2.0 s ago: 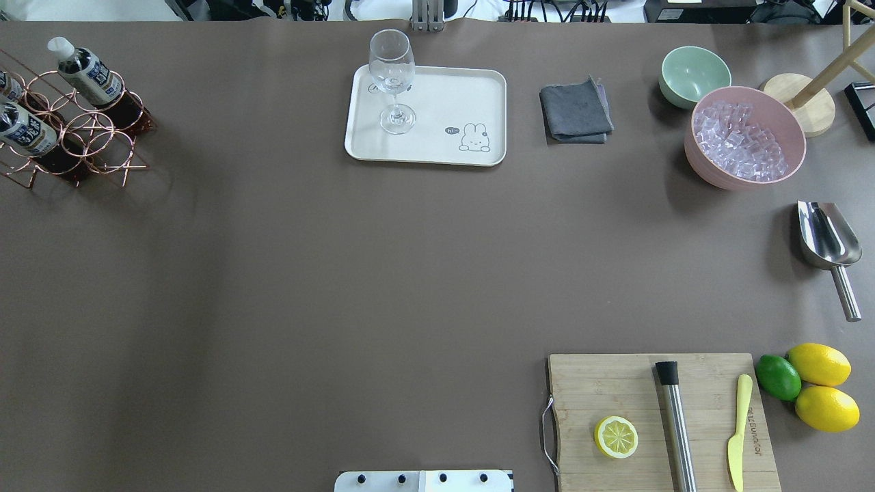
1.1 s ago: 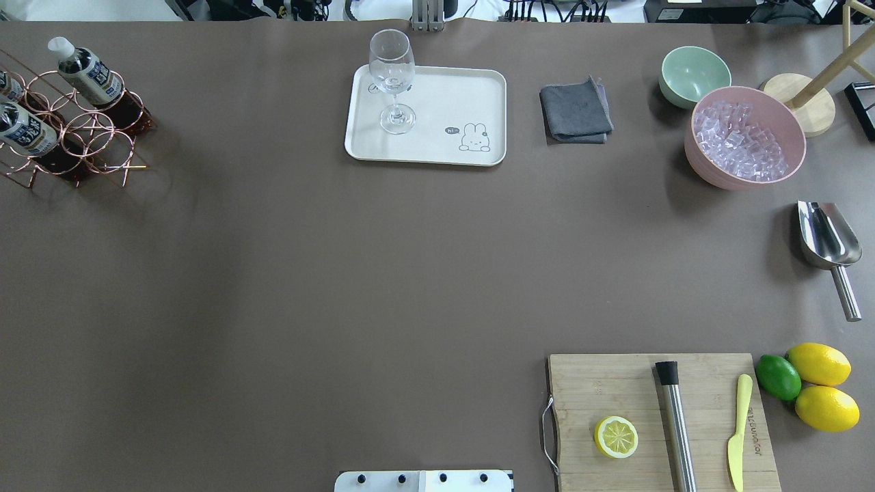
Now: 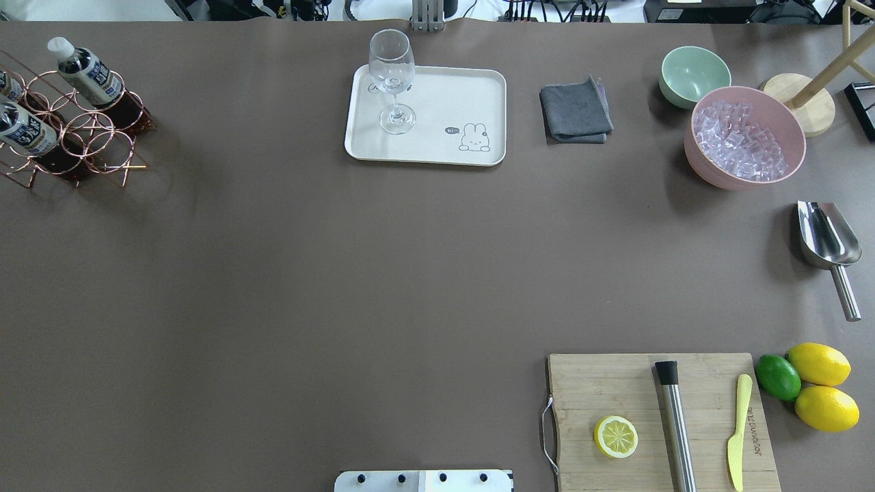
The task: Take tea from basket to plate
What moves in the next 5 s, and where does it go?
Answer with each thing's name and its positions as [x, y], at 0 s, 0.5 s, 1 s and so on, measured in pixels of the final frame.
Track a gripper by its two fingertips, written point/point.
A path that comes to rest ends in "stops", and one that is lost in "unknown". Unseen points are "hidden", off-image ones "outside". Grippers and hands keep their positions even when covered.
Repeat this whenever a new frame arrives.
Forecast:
copper wire basket: [68, 123] [68, 123] [68, 123] [68, 123] [68, 123] [68, 123] [73, 124] [85, 128] [97, 132] [201, 174] [289, 215]
tea bottle with white cap: [101, 87] [101, 87] [101, 87] [101, 87] [101, 87] [101, 87] [109, 88] [131, 88] [154, 89] [265, 138] [352, 177]
tea bottle with white cap: [38, 138] [38, 138] [38, 138] [38, 138] [38, 138] [38, 138] [45, 138] [63, 140] [82, 141] [191, 188] [284, 230]
tea bottle with white cap: [16, 96] [16, 96] [16, 96] [16, 96] [16, 96] [16, 96] [19, 95] [26, 93] [34, 90] [145, 132] [236, 175]
robot's left gripper: outside outside outside outside outside outside outside outside [3, 23]/[1, 38] [130, 70]/[128, 86] [272, 136]/[271, 153]

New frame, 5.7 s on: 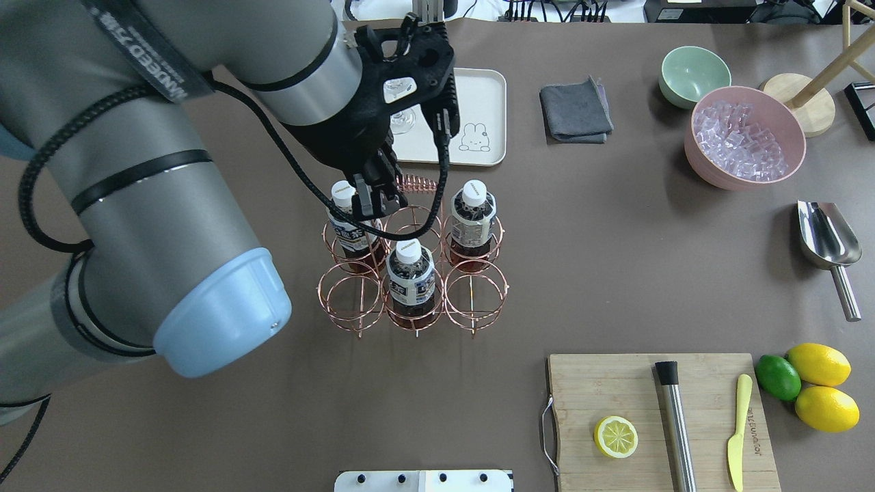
copper wire basket: [413, 265] [439, 289] [432, 288] [435, 299] stops
tea bottle with white cap: [472, 227] [498, 252] [492, 254] stops
tea bottle with white cap: [412, 284] [438, 312] [434, 309] [436, 321] stops
tea bottle with white cap: [355, 227] [379, 254] [375, 253] [377, 265] stops
robot's left gripper: [409, 196]/[410, 213] [432, 218]/[434, 235] [437, 227]/[439, 244] [438, 233]/[440, 250] [435, 234]/[437, 251] stops
robot's right gripper: outside outside [815, 152]/[858, 139] [711, 110]/[749, 91] [598, 116]/[645, 96] [561, 139]/[613, 122] [509, 186]/[565, 169] [491, 223]/[549, 202] [482, 242]/[538, 219] [482, 243]/[533, 220] [477, 235]/[523, 214]

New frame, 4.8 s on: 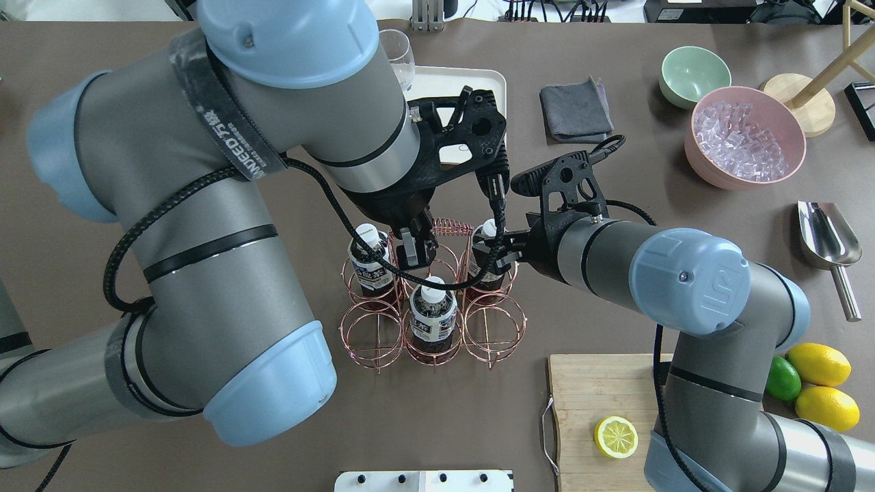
copper wire basket: [433, 297] [433, 297] [433, 297] [434, 297] [435, 297] [435, 297] [435, 297] [435, 297] [433, 295] [427, 276] [377, 233]
tea bottle with white cap: [489, 260] [490, 257] [491, 255] [498, 240] [519, 198] [556, 144] [577, 107] [549, 64] [509, 56] [484, 74] [474, 85]
tea bottle with white cap: [433, 320] [433, 320] [433, 320] [434, 320] [435, 320] [435, 320] [435, 321] [435, 321] [434, 320] [426, 298] [373, 252]
tea bottle with white cap: [373, 265] [373, 265] [373, 265] [373, 265] [373, 266] [373, 267] [373, 268] [372, 271] [370, 271] [363, 252] [311, 209]
robot's left gripper: [431, 234]/[433, 251] [431, 234]/[433, 251] [431, 234]/[433, 251] [431, 234]/[433, 251] [431, 234]/[433, 251] [431, 234]/[433, 251] [427, 235]/[429, 252] [422, 236]/[425, 253] [417, 233]/[419, 249] [401, 205]/[403, 222] [356, 155]/[359, 172]
robot's right gripper: [478, 236]/[525, 215] [477, 235]/[519, 215] [482, 227]/[502, 218] [481, 205]/[502, 196] [512, 140]/[535, 132] [569, 60]/[592, 54] [588, 34]/[609, 28] outside [503, 1]/outside [473, 28]/[492, 25] [467, 42]/[486, 38]

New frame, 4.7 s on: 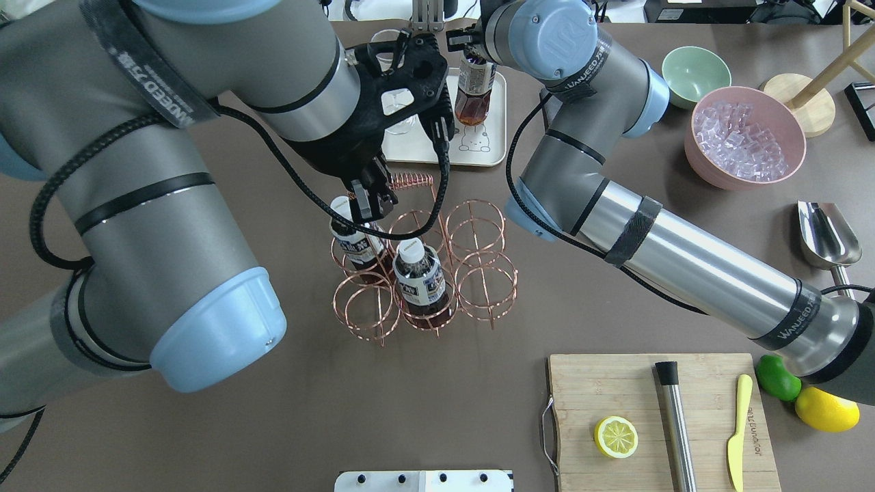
copper wire basket: [424, 264] [342, 210] [269, 163] [194, 132] [144, 119] [105, 114] [68, 108] [68, 100] [69, 101] [69, 108] [69, 114]
tea bottle with white cap: [421, 284] [337, 228] [262, 178] [189, 146] [130, 131] [81, 123] [36, 116] [38, 115] [38, 115] [36, 122] [35, 129]
tea bottle with white cap: [360, 241] [275, 186] [200, 138] [120, 103] [75, 91] [45, 88] [17, 83] [19, 70] [20, 70] [18, 77] [15, 85]
robot's left gripper: [386, 184]/[388, 201] [320, 130]/[323, 146] [169, 54]/[171, 70] [50, 21]/[51, 36] outside outside outside outside outside stops
robot's right gripper: [471, 35]/[490, 31] [467, 43]/[486, 40] [450, 46]/[502, 36] [457, 30]/[515, 20] [574, 48]/[643, 37] [752, 105]/[827, 86] outside outside outside outside outside

